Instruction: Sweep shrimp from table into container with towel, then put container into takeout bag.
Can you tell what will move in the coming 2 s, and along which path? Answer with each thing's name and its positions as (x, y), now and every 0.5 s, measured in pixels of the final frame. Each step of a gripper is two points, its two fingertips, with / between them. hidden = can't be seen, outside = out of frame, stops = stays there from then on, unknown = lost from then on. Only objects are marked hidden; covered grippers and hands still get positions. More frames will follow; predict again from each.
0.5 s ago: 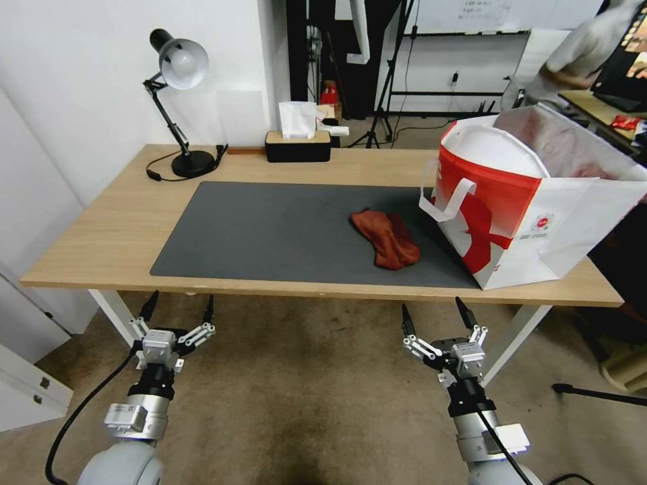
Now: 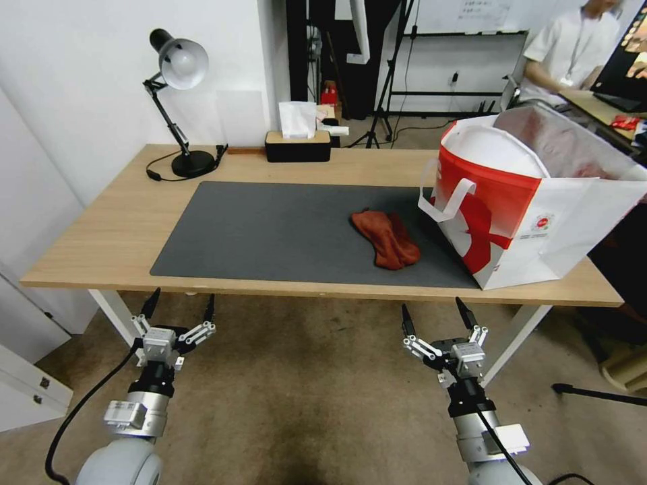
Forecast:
robot's right gripper: (457, 300)/(405, 307) (457, 306)/(406, 313) (455, 311)/(404, 316) stops

